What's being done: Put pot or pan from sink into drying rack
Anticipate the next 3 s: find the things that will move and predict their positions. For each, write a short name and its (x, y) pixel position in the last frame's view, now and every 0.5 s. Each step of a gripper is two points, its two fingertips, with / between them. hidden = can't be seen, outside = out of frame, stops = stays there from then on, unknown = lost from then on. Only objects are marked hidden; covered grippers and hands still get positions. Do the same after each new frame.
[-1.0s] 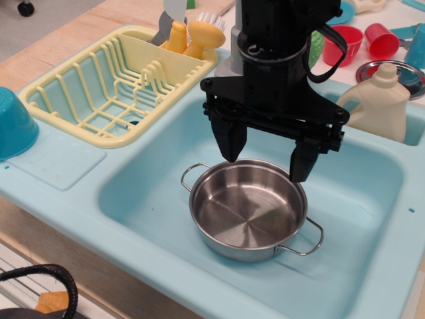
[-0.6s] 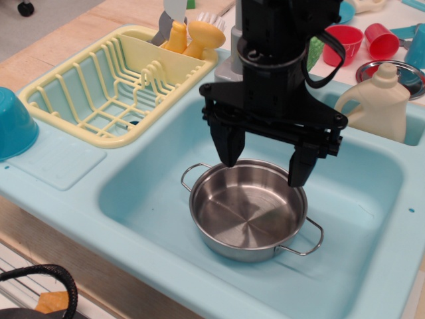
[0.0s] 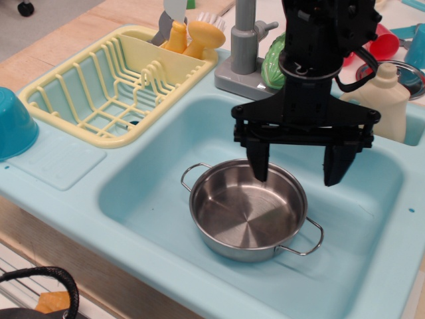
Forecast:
silver two-handled pot: (249, 210) (246, 210) (231, 211) (228, 186) (230, 157) (212, 111) (162, 77)
black robot gripper: (262, 180)/(330, 185) (264, 203)/(324, 205) (268, 219)/(296, 221) (271, 207)/(285, 212) (274, 179)/(288, 186) (257, 136)/(271, 144) (200, 95)/(213, 102)

